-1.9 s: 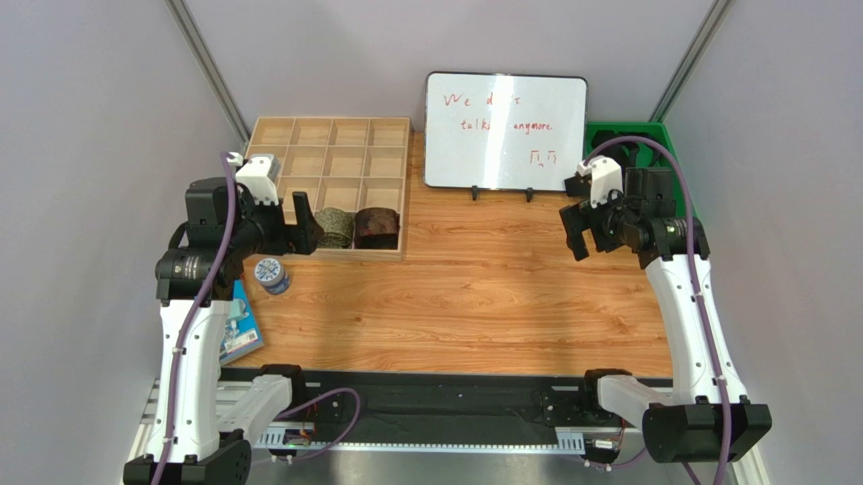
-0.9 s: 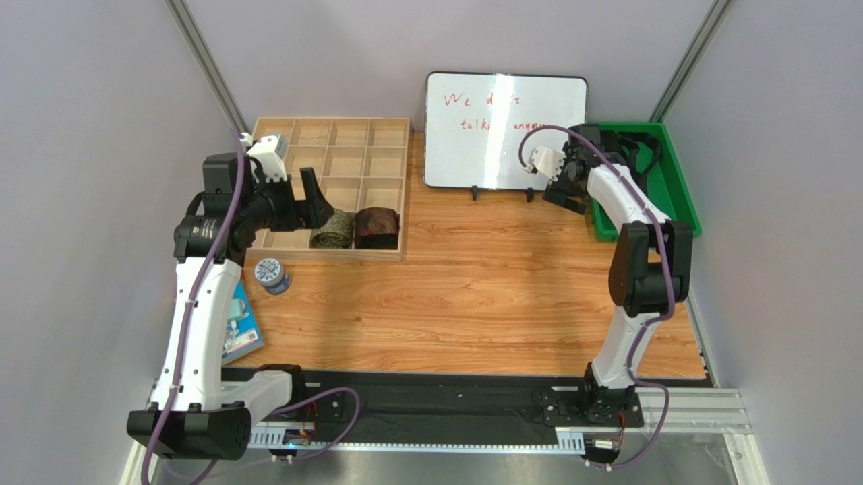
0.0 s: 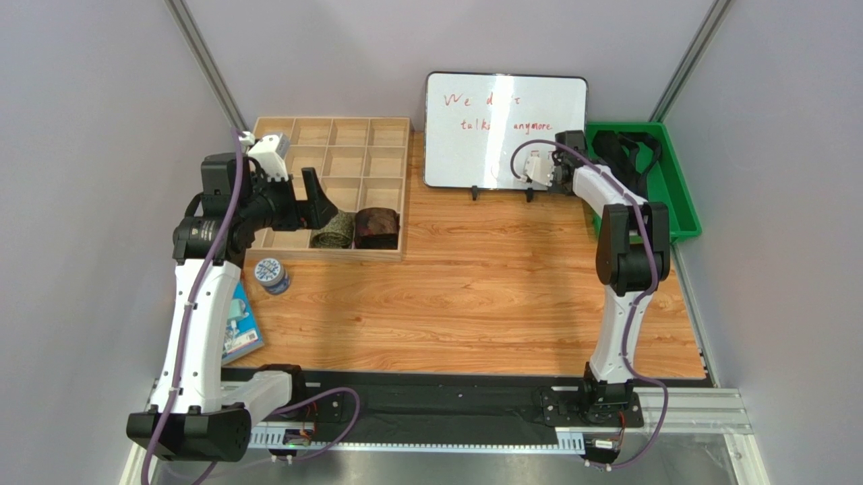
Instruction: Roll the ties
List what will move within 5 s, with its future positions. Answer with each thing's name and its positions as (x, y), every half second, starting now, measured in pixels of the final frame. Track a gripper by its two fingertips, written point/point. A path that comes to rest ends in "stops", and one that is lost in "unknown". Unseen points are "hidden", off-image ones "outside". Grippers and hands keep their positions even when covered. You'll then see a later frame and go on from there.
black necktie: (624, 156) (616, 151) (579, 143) (511, 254) (541, 277) (503, 267) (488, 262) (479, 262) (471, 263) (445, 278) (425, 278)
robot's left gripper: (299, 209)/(335, 209) (298, 199)/(335, 203) (323, 193)/(352, 217) (372, 241)/(380, 282) (426, 266)/(427, 298) (446, 210)/(462, 247) (448, 212)/(468, 247) (450, 229)/(468, 265) (457, 239)/(457, 240) (404, 221)/(404, 221) (375, 228)/(375, 228)
robot's right gripper: (586, 186)/(586, 186) (640, 65)/(640, 65) (608, 94)/(608, 94) (517, 228)/(517, 228) (552, 254)/(552, 254) (498, 250)/(498, 250) (478, 242)/(478, 242) (472, 241)/(472, 241) (469, 242)/(469, 241) (458, 243)/(469, 232) (457, 281)/(479, 266)

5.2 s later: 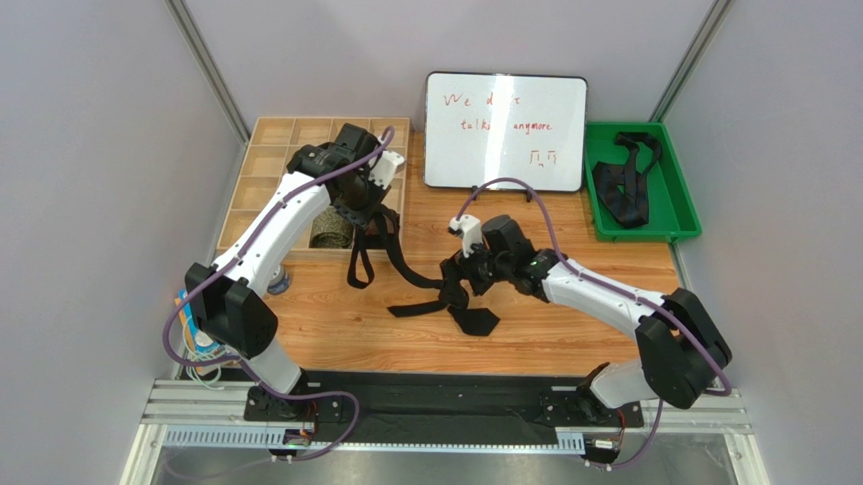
black necktie: (415, 278) (411, 275) (443, 278) (473, 324) (475, 318) (479, 319) (489, 316) (502, 313) (510, 314) stops
robot's left gripper: (367, 227)/(367, 227) (368, 232)/(368, 232) (373, 260)/(373, 260) (404, 322)/(404, 323) (374, 282)/(372, 313) (365, 295)/(361, 331) (356, 307)/(356, 308) (358, 304)/(354, 320) (363, 300)/(359, 326) stops
robot's right gripper: (440, 298)/(462, 279) (443, 281)/(444, 280) (508, 250)/(508, 250) (551, 339)/(551, 338) (553, 308)/(557, 289) (571, 342)/(581, 318) (590, 325)/(590, 325) (596, 297)/(607, 274) (573, 335)/(583, 302) (571, 339)/(579, 306) (576, 329)/(576, 311)

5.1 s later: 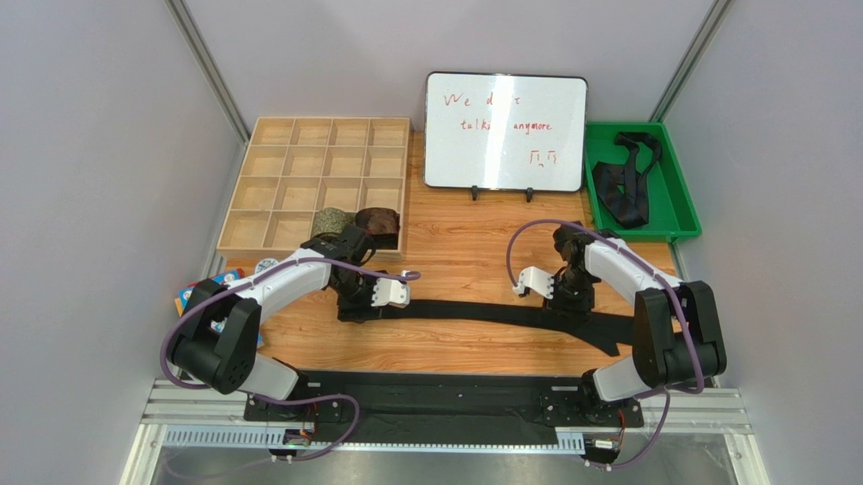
black necktie: (511, 315) (511, 315) (512, 315) (514, 315) (517, 316) (523, 317) (529, 317) (529, 317) (529, 317) (529, 317) (535, 311)
robot's left gripper: (365, 301)/(362, 323) (366, 300)/(362, 323) (366, 303)/(362, 324) (363, 306)/(361, 317) (365, 302)/(364, 310) (354, 275)/(355, 311) (357, 246)/(372, 280) (358, 271)/(384, 280) (374, 295)/(397, 296) (386, 297)/(409, 297) (385, 298)/(409, 298)
robot's right gripper: (577, 325)/(577, 314) (575, 338)/(579, 303) (581, 334)/(584, 312) (590, 327)/(591, 313) (597, 325)/(597, 314) (592, 319)/(597, 286) (509, 242)/(530, 229) (497, 304)/(514, 292) (540, 309)/(546, 304) (571, 303)/(580, 295) (576, 323)/(584, 314)

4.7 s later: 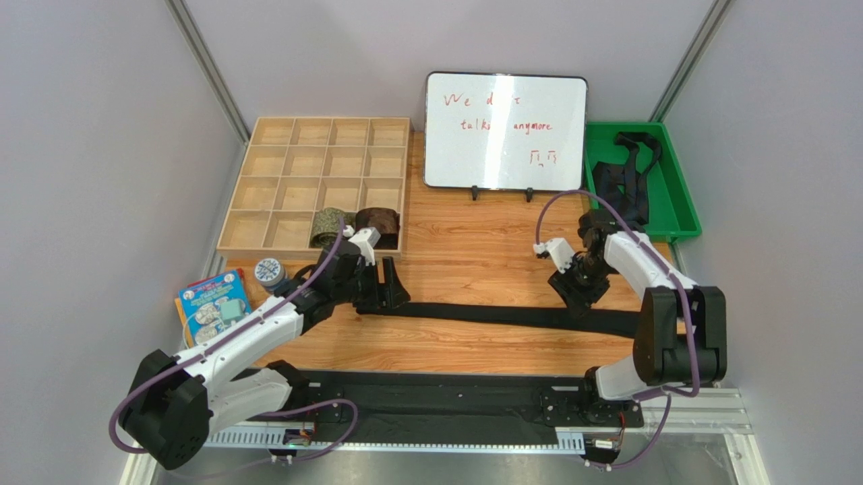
black necktie: (529, 317) (539, 307) (554, 295) stops
robot's left gripper: (386, 297)/(409, 296) (384, 302)/(408, 302) (392, 289)/(415, 289) (399, 305)/(415, 304) (399, 290)/(403, 290) (393, 296)/(408, 295) (403, 297)/(410, 297) (408, 289)/(408, 289) (391, 283)/(415, 286) (397, 296)/(413, 294) (404, 287)/(417, 286)
robot's right gripper: (573, 318)/(582, 308) (591, 317)/(599, 310) (612, 306)/(623, 297) (562, 290)/(573, 281) (500, 284)/(508, 282) (478, 288)/(486, 288) (475, 290)/(482, 290) (462, 281)/(466, 282) (459, 280)/(463, 280) (460, 297)/(464, 297) (452, 291)/(456, 291)

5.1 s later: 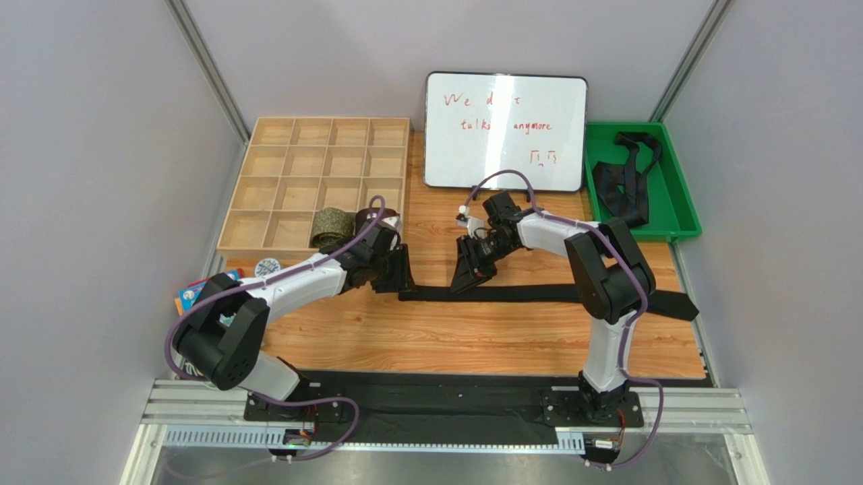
robot's left gripper: (402, 288)/(415, 287) (397, 289)/(408, 288) (408, 289)/(408, 289) (427, 291)/(427, 291) (437, 290)/(437, 290) (438, 291)/(438, 291) (419, 289)/(432, 287) (416, 285)/(427, 294) (431, 285)/(437, 298) (442, 294)/(445, 307) (443, 291)/(444, 295)

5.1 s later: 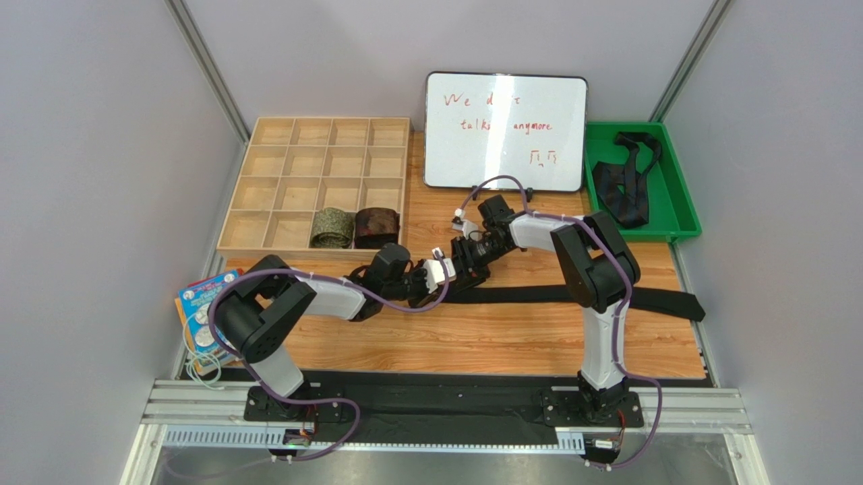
robot's left gripper: (442, 290)/(444, 295) (425, 270)/(433, 282) (416, 295)/(427, 297) (419, 297)/(430, 295) (420, 292)/(427, 290) (423, 276)/(423, 276) (415, 279)/(420, 279) (409, 280)/(420, 279) (416, 283)/(418, 282) (432, 287)/(432, 287) (433, 285)/(433, 285)

